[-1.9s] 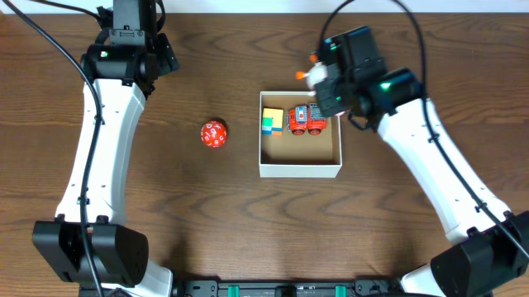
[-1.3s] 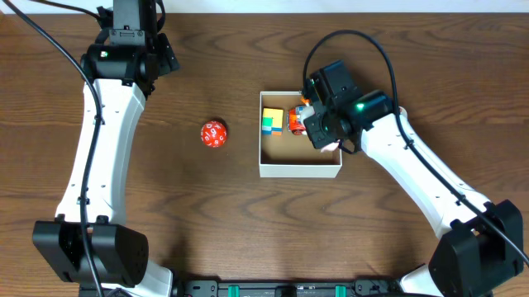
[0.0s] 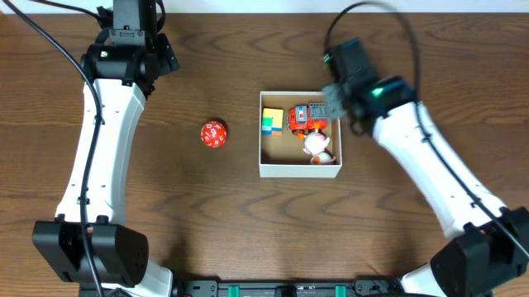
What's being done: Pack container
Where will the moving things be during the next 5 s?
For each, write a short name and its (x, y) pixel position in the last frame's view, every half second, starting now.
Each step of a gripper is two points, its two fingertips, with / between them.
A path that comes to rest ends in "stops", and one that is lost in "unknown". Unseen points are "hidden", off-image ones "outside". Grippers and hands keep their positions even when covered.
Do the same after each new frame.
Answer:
rattle drum with wooden handle: hidden hidden (390, 117) (390, 115) (390, 114) (389, 105) (371, 69) (316, 68) (297, 92) (286, 113) (284, 119)
tiny wooden bead: hidden hidden (384, 130) hidden hidden hidden hidden (281, 84) (123, 137) (28, 162) (36, 158)
robot's right gripper: (343, 90)/(367, 86) (414, 88)/(436, 95) (382, 115)/(397, 126) (382, 111)/(390, 119) (385, 114)/(387, 116) (385, 114)/(388, 116) (369, 56)/(373, 56) (321, 81)/(324, 79) (301, 107)/(303, 104) (294, 120)/(295, 116) (291, 125)/(292, 120)

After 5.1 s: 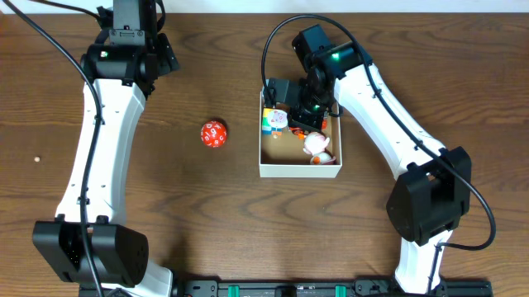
rattle drum with wooden handle: (283, 120) (281, 149) stops
tiny wooden bead: (37, 158) (48, 165) (57, 174) (61, 187) (55, 203) (50, 211) hidden (37, 249) (40, 265) (55, 259) (68, 254)
robot's left gripper: (112, 72)/(156, 56) (112, 72)/(156, 56) (112, 72)/(156, 56) (112, 72)/(156, 56) (112, 72)/(156, 56) (112, 67)/(156, 49) (126, 82)/(165, 60) (178, 109)/(215, 102) (188, 119)/(223, 116) (200, 131)/(235, 129) (199, 131)/(223, 131)
robot's right gripper: (291, 125)/(292, 120) (287, 135)/(294, 110) (316, 77)/(347, 47) (424, 49)/(473, 41) (443, 51)/(493, 47) stops

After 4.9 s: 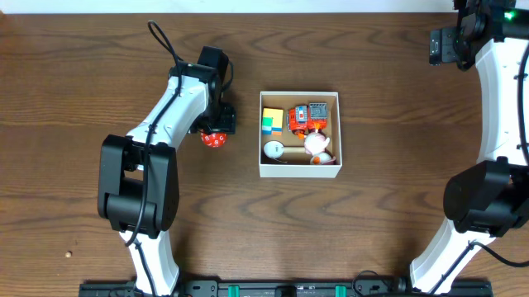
red many-sided letter die: (213, 134) (212, 134) (212, 131) (216, 102) (271, 100) (290, 125) (293, 136) (295, 147) (297, 153) stops
robot's left gripper: (197, 131)/(225, 131) (200, 129)/(223, 129) (209, 131)/(212, 131) (214, 94)/(217, 94) (268, 97)/(271, 97) (289, 118)/(292, 119) (273, 115)/(303, 128) (249, 95)/(282, 105) (142, 76)/(183, 67) (113, 84)/(156, 70) (113, 84)/(156, 71)

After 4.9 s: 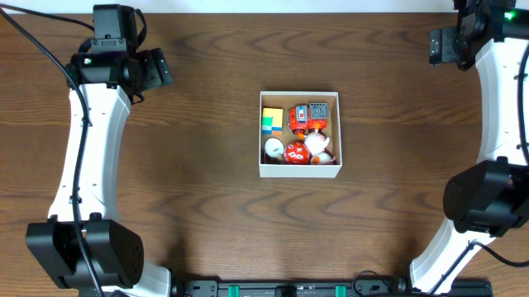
robot's right gripper: (442, 51)/(492, 47) (442, 51)/(492, 47) (455, 3)/(510, 9) (431, 52)/(492, 55) (404, 137)/(454, 140) (396, 161)/(443, 165) (393, 172)/(439, 175) stops

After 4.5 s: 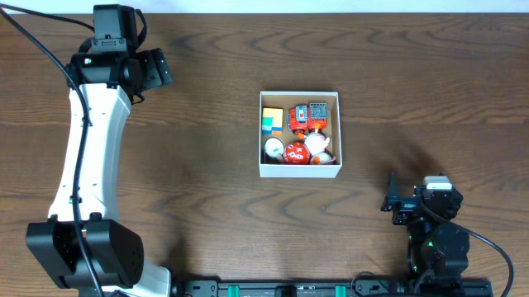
robot's left gripper: (113, 84)/(156, 71) (113, 84)/(156, 71) (112, 80)/(155, 66) (109, 73)/(153, 58) (62, 120)/(117, 96) (89, 172)/(136, 153) (109, 170)/(150, 153) (115, 174)/(154, 159) (132, 173)/(172, 163) stops

